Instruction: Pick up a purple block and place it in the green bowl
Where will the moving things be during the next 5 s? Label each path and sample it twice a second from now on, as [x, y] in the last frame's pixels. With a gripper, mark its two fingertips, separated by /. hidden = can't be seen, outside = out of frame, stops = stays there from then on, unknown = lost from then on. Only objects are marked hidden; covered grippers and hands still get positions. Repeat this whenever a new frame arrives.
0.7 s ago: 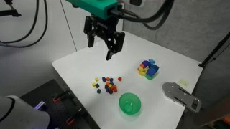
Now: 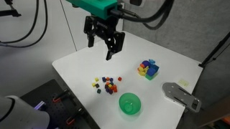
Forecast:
gripper: [107, 60]/[91, 48] [108, 57]/[92, 47] [109, 52]/[95, 44] [108, 53]/[97, 47] [108, 56]/[97, 51] [109, 62]/[99, 56] [109, 68]/[100, 62] [107, 74]/[99, 68] [106, 79]/[99, 73] [106, 81]/[100, 76] [105, 81]/[102, 78]

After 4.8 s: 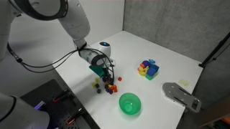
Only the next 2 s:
small purple block: [104, 78] [110, 85] [117, 92] [123, 99] [126, 106]
gripper: [106, 81]/[101, 77] [105, 80]/[104, 79] [112, 84]/[110, 82] [124, 101]/[121, 97] [126, 106]/[120, 95]

